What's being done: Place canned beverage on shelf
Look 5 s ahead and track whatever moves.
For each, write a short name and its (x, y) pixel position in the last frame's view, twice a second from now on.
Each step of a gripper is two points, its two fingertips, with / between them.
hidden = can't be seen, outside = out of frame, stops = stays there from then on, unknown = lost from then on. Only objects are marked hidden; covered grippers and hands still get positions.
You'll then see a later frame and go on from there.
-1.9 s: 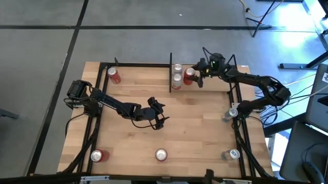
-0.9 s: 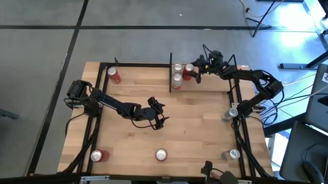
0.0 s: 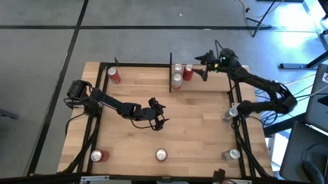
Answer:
red soda can: (100, 156) (100, 156) (100, 156) (100, 156) (100, 156) hidden hidden hidden hidden (143, 127) (150, 125)
robot's left gripper: (166, 108)/(169, 118) (165, 108)/(168, 119) (158, 111)/(160, 123) (159, 109)/(161, 122) (132, 117)/(139, 128) (101, 138)/(114, 143) (92, 149)/(105, 155) (92, 157)/(105, 162) (103, 149)/(110, 153) (134, 121)/(138, 128) (153, 109)/(152, 118)
robot's right gripper: (192, 69)/(195, 59) (188, 96)/(186, 84) (185, 124)/(181, 111) (183, 124)/(179, 112) (183, 124)/(179, 112) (182, 123)/(177, 111) (182, 124)/(177, 112) (184, 126)/(179, 114) (185, 126)/(180, 114) (186, 127)/(182, 115) (186, 128)/(182, 117)

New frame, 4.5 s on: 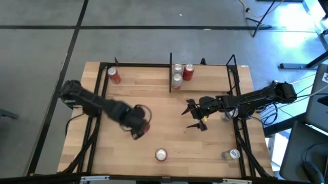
red soda can: (143, 127) (150, 125) (158, 123) (161, 122) (162, 122) hidden hidden hidden hidden (162, 121) (164, 119)
robot's left gripper: (134, 121)/(138, 128) (153, 109)/(152, 118) (156, 112)/(154, 121) (161, 114)/(159, 124) (163, 114)/(161, 124) (162, 115)/(159, 127) (158, 113)/(157, 126) (150, 115)/(152, 128) (155, 114)/(157, 126) (153, 111)/(157, 122) (154, 111)/(157, 123)
robot's right gripper: (186, 127)/(182, 115) (186, 128)/(182, 117) (188, 128)/(183, 117) (187, 128)/(183, 117) (187, 128)/(183, 117) (187, 128)/(183, 117) (185, 128)/(181, 117) (175, 125)/(173, 113) (165, 126)/(162, 114) (161, 126)/(159, 114) (160, 125)/(159, 116)

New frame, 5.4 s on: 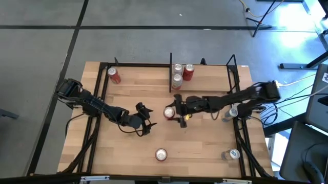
red soda can: (169, 113) (189, 92) (189, 88) (189, 83) stops
robot's right gripper: (167, 118)/(166, 108) (185, 95)/(187, 86) (186, 83)/(190, 76) (184, 82)/(188, 75) (184, 82)/(190, 73) (194, 86)/(199, 77) (214, 98)/(220, 91) (226, 111)/(234, 105) (227, 115)/(235, 108) (227, 117)/(236, 111) (229, 116)/(234, 112)

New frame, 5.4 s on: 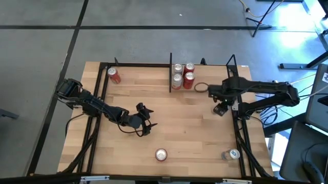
slim silver-blue can: (220, 107) (206, 82) (203, 76) (202, 75) (201, 74) hidden hidden hidden (201, 73) stops
robot's right gripper: (222, 110)/(227, 105) (210, 85)/(213, 78) (209, 76)/(211, 70) (207, 76)/(209, 70) (205, 76)/(207, 70) (203, 77)/(206, 67) (201, 73)/(205, 63) (205, 98)/(209, 87) (224, 130)/(233, 122) (232, 152)/(243, 145) (231, 156)/(241, 149)

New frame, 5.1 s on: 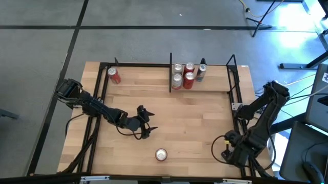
robot's right gripper: (230, 156)/(241, 149) (229, 158)/(239, 150) (224, 153)/(227, 147) (204, 127)/(204, 119) (200, 117)/(197, 111) (199, 120)/(194, 113) (201, 122)/(197, 109) (196, 117)/(202, 106) (195, 118)/(201, 107) (194, 120)/(201, 109) (194, 121)/(200, 111)

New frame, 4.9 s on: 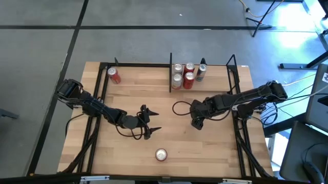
slim silver-blue can: (195, 119) (196, 118) (199, 96) (201, 83) (200, 82) stops
robot's left gripper: (159, 115)/(161, 127) (159, 115)/(161, 127) (159, 115)/(161, 127) (159, 115)/(161, 127) (159, 115)/(161, 127) (159, 115)/(161, 127) (159, 115)/(161, 127) (160, 117)/(161, 130) (154, 129)/(155, 142) (153, 145)/(153, 159) (154, 150)/(153, 164)
robot's right gripper: (194, 121)/(200, 110) (196, 118)/(199, 112) (200, 99)/(201, 93) (202, 84)/(203, 78) (201, 82)/(201, 76) (200, 81)/(200, 76) (202, 83)/(203, 71) (193, 106)/(191, 93) (186, 132)/(182, 119) (182, 146)/(176, 131) (167, 154)/(163, 139)

